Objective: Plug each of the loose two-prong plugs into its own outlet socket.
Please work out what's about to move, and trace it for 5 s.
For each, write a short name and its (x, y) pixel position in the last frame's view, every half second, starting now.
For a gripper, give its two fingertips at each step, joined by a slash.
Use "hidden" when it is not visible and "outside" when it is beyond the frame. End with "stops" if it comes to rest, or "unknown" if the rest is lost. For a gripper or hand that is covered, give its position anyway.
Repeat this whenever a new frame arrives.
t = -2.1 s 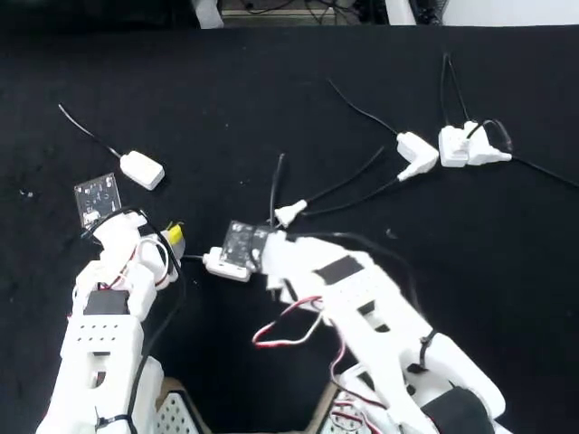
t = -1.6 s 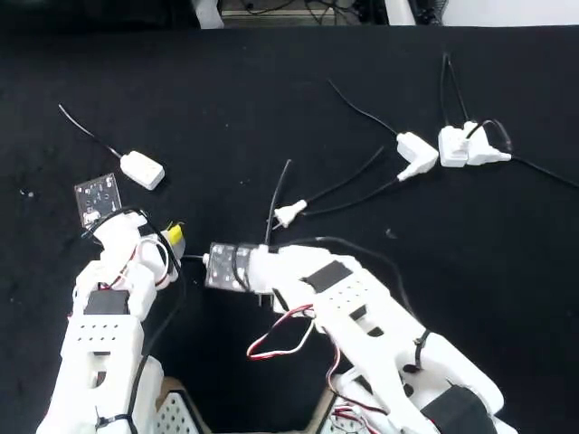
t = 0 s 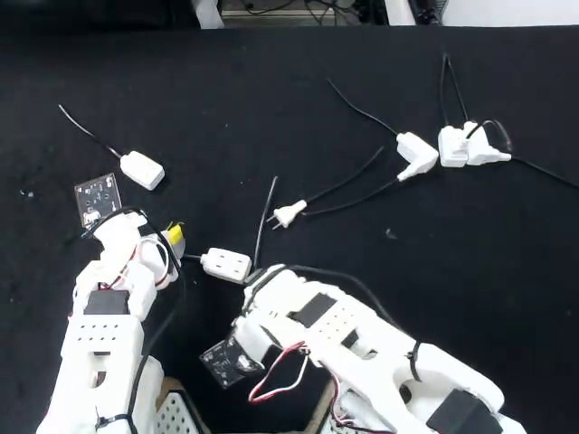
white two-prong plug with black cord: (289, 213) (309, 232) (309, 232) (309, 232) (309, 232) (309, 232) (340, 254) hidden hidden hidden hidden
left gripper: (178, 225)/(143, 221) (165, 223)/(128, 220) (161, 223)/(125, 220) (153, 223)/(117, 221) (143, 223)/(108, 223) stops
right gripper: (252, 277)/(251, 297) (271, 297)/(271, 316) (280, 299)/(284, 322) (276, 296)/(283, 321) (265, 292)/(275, 318) (261, 299)/(272, 317) (257, 298)/(264, 311) (274, 273)/(277, 285) (298, 262)/(299, 275) (316, 269)/(317, 282) (319, 282)/(319, 295)

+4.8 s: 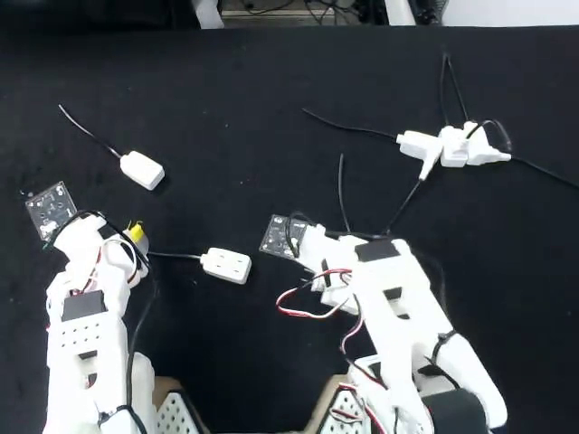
white two-prong plug with black cord: hidden hidden hidden hidden hidden hidden hidden (235, 221) (224, 230) (219, 243) (217, 251)
left gripper: (139, 223)/(104, 223) (139, 223)/(104, 223) (139, 223)/(104, 223) (139, 223)/(104, 223) (139, 223)/(104, 223) (139, 223)/(104, 223) (142, 232)/(107, 231) (165, 236)/(128, 232) (199, 230)/(160, 235) (201, 234)/(163, 237) (199, 227)/(160, 232)
right gripper: (327, 273)/(327, 286) (311, 291)/(311, 303) (308, 289)/(308, 302) (309, 286)/(309, 299) (310, 283)/(310, 295) (310, 279)/(310, 292) (251, 245)/(247, 256) (247, 216)/(242, 228) (236, 225)/(233, 237) (231, 238)/(227, 250) (228, 247)/(225, 259)

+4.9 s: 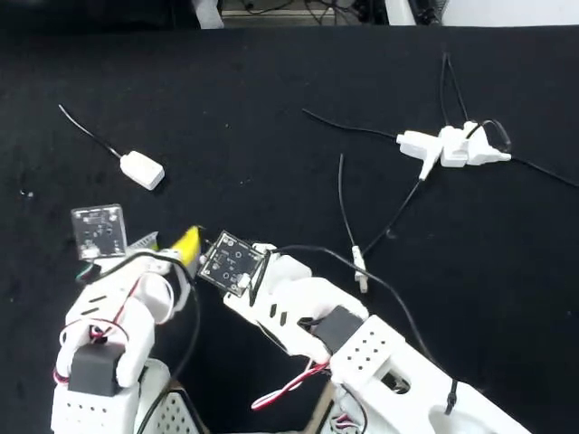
white two-prong plug with black cord: (217, 251) hidden hidden hidden hidden (260, 269) (267, 282) (259, 305) hidden hidden hidden
left gripper: (196, 226)/(157, 232) (212, 232)/(173, 230) (205, 226)/(167, 224) (200, 228)/(162, 227) (199, 230)/(161, 230) (210, 247)/(173, 244) (217, 260)/(181, 254) (217, 270)/(183, 261) (211, 262)/(177, 258) (182, 252)/(147, 252) (154, 243)/(117, 247)
right gripper: (228, 246)/(224, 258) (230, 252)/(226, 264) (228, 248)/(224, 259) (227, 250)/(224, 261) (227, 252)/(223, 263) (253, 260)/(248, 272) (277, 278)/(272, 290) (266, 299)/(262, 310) (256, 291)/(251, 303) (254, 299)/(249, 311) (251, 307)/(247, 319)

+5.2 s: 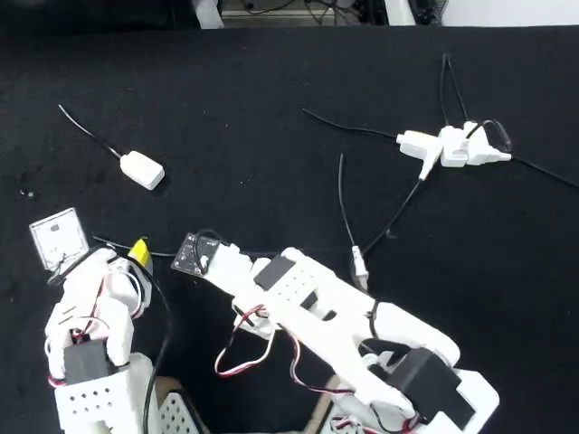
right gripper: (251, 310)/(246, 322) (258, 313)/(254, 325) (269, 304)/(265, 316) (273, 314)/(271, 326) (271, 309)/(269, 320) (271, 315)/(269, 327) (264, 319)/(262, 331) (263, 317)/(261, 329) (264, 324)/(263, 335) (265, 333)/(265, 344) (267, 335)/(266, 347)

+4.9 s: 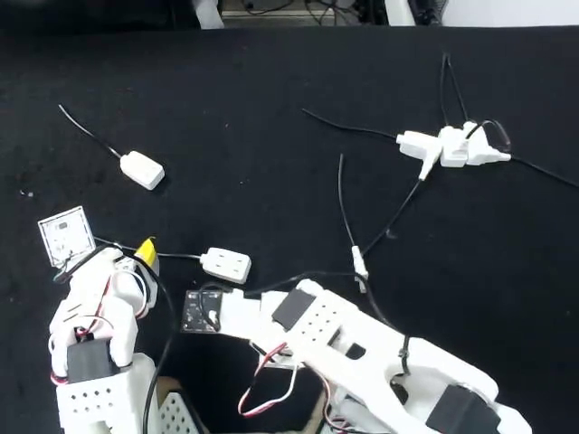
white two-prong plug with black cord: hidden hidden hidden (271, 269) (252, 264) (234, 258) hidden hidden hidden (263, 287) (261, 297)
left gripper: (150, 238)/(112, 245) (150, 238)/(112, 245) (150, 238)/(112, 245) (150, 238)/(112, 245) (183, 232)/(145, 234) (216, 226)/(177, 224) (225, 233)/(187, 229) (227, 242)/(190, 238) (228, 247)/(192, 240) (227, 251)/(193, 241) (227, 253)/(193, 241)
right gripper: (266, 340)/(266, 352) (271, 316)/(268, 328) (275, 292)/(271, 304) (280, 269)/(273, 279) (262, 262)/(256, 273) (244, 255)/(239, 266) (253, 261)/(248, 273) (269, 271)/(264, 282) (272, 278)/(267, 289) (272, 284)/(267, 296) (270, 294)/(265, 306)

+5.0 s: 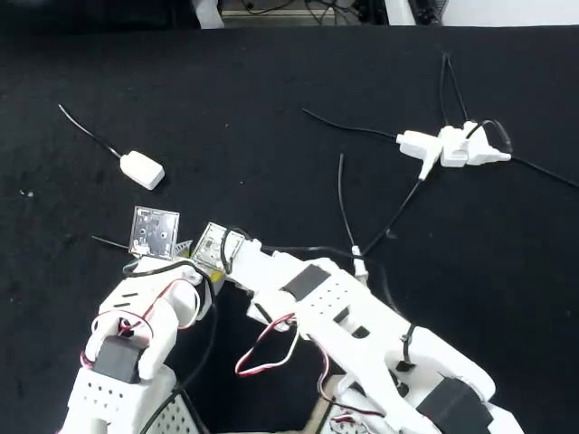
white two-prong plug with black cord: (261, 297) hidden hidden hidden hidden (242, 288) (242, 289) (242, 288) (245, 289) (248, 290) hidden
left gripper: (227, 253)/(193, 241) (227, 253)/(193, 241) (227, 254)/(193, 241) (227, 253)/(193, 241) (228, 250)/(193, 241) (229, 245)/(193, 241) (238, 250)/(203, 241) (235, 251)/(199, 241) (237, 254)/(202, 244) (239, 260)/(205, 249) (237, 263)/(204, 249)
right gripper: (270, 294)/(265, 306) (265, 285)/(261, 297) (259, 289)/(254, 301) (255, 281)/(250, 293) (253, 282)/(249, 294) (252, 285)/(249, 297) (252, 286)/(249, 297) (252, 284)/(249, 296) (255, 285)/(251, 297) (254, 284)/(248, 296) (246, 278)/(241, 290)

